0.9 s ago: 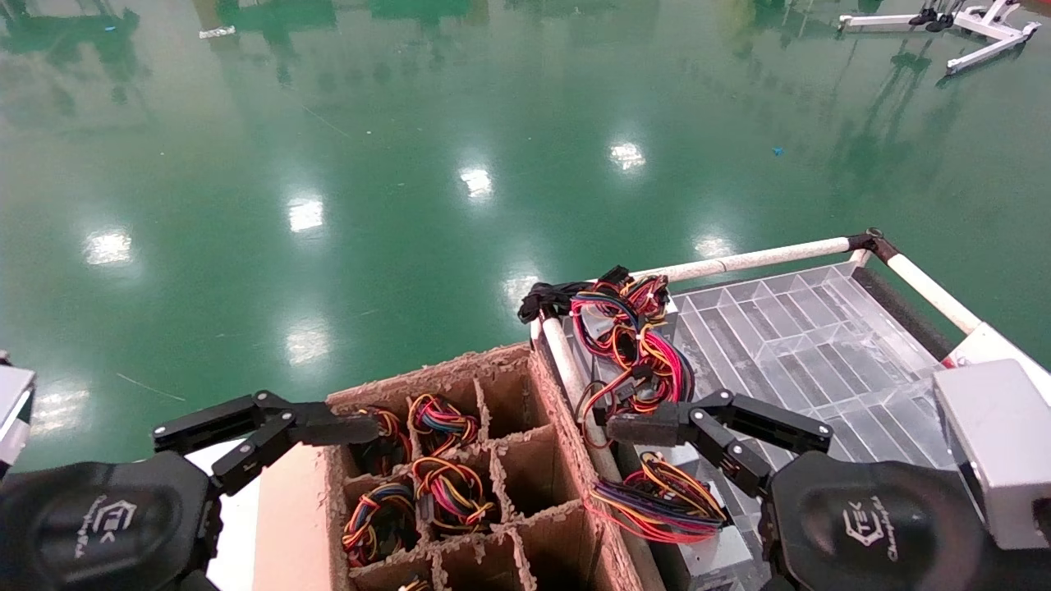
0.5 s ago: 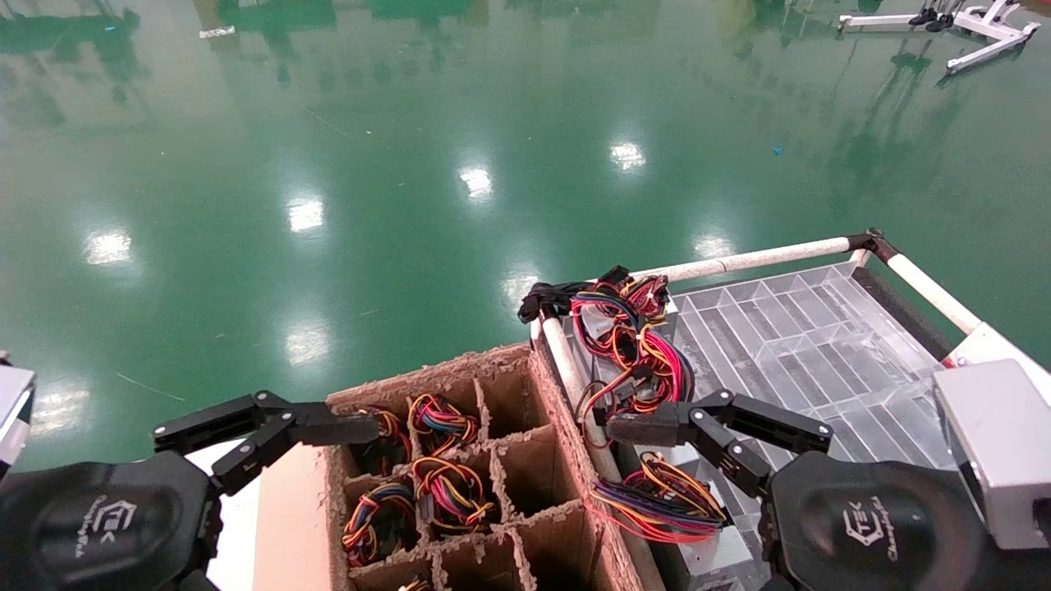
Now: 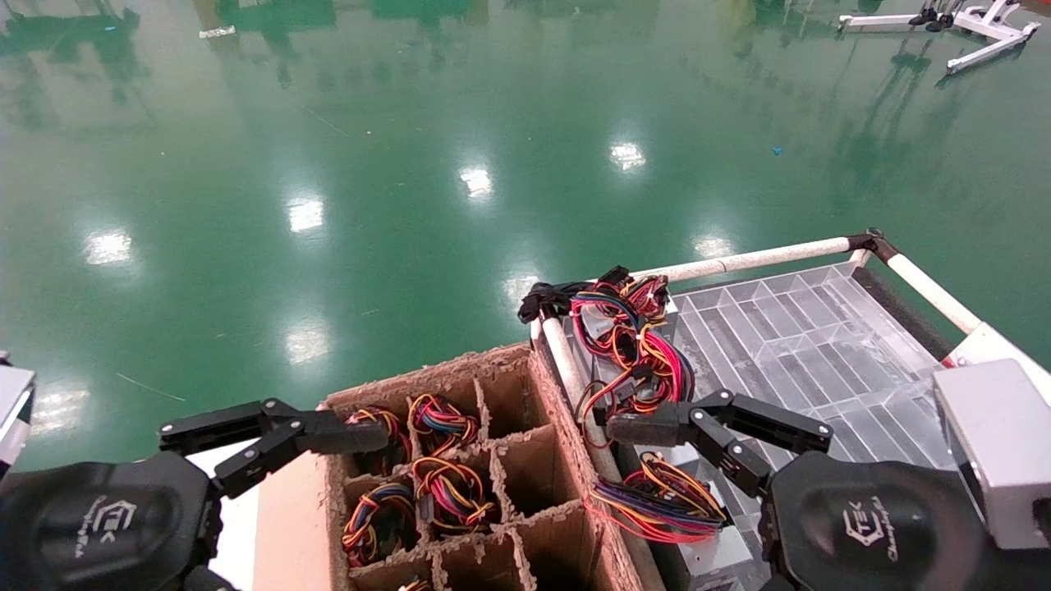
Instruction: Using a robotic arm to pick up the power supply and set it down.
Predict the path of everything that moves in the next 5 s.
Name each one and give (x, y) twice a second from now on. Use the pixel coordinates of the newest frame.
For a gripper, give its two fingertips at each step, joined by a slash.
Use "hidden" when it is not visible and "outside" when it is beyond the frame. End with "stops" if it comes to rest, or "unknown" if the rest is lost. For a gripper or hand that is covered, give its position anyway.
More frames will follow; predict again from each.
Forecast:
grey power supply with coloured cables: (458, 507) (458, 507) (458, 507) (458, 507) (458, 507) (458, 507) (455, 455) (504, 312) (714, 190) (775, 315) (724, 327)
robot's left gripper: outside/(381, 432) (395, 567)/(396, 454) (406, 524)/(406, 486) (408, 509)/(407, 500) (407, 521)/(406, 489) (398, 559)/(398, 459) outside/(382, 434) outside/(375, 426) stops
robot's right gripper: outside/(620, 468) outside/(590, 488) (500, 586)/(514, 489) (462, 572)/(475, 494) (455, 550)/(465, 502) (454, 529)/(458, 514) (453, 439)/(455, 433) (521, 198)/(524, 193) (720, 100)/(722, 95) (783, 216)/(785, 211) (730, 262)/(732, 258)

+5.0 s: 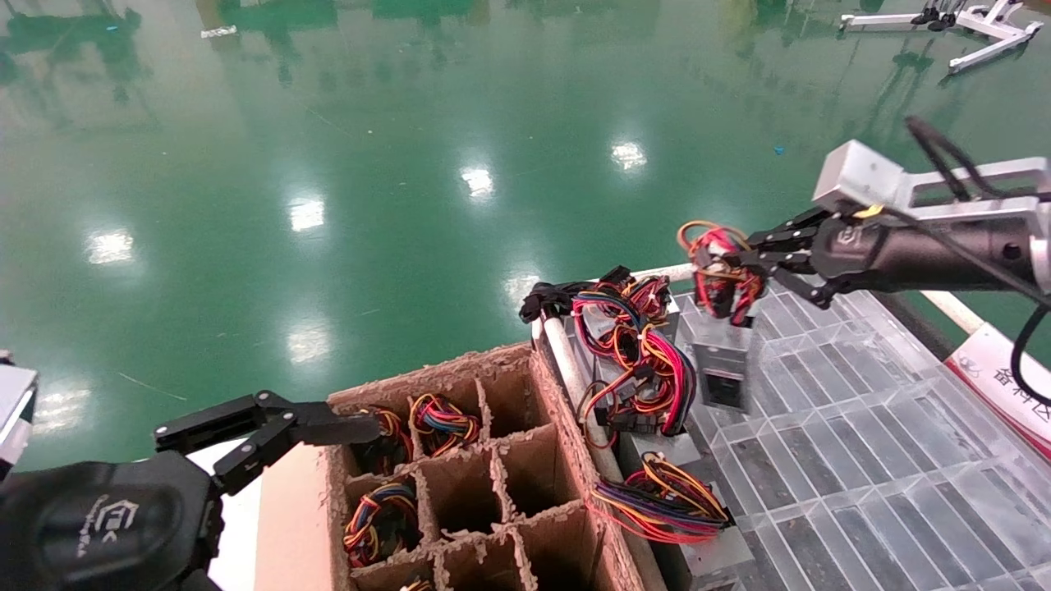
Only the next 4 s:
grey power supply with coloured cables: (724, 327) (695, 350) (704, 343) (677, 346) stops
robot's right gripper: (730, 262)/(732, 258) (700, 295)/(701, 291) (713, 279)/(714, 275) (684, 291)/(685, 287) (673, 305)/(675, 299) (682, 291)/(688, 268) (662, 301)/(681, 251) (643, 333)/(668, 267) (629, 399)/(651, 315)

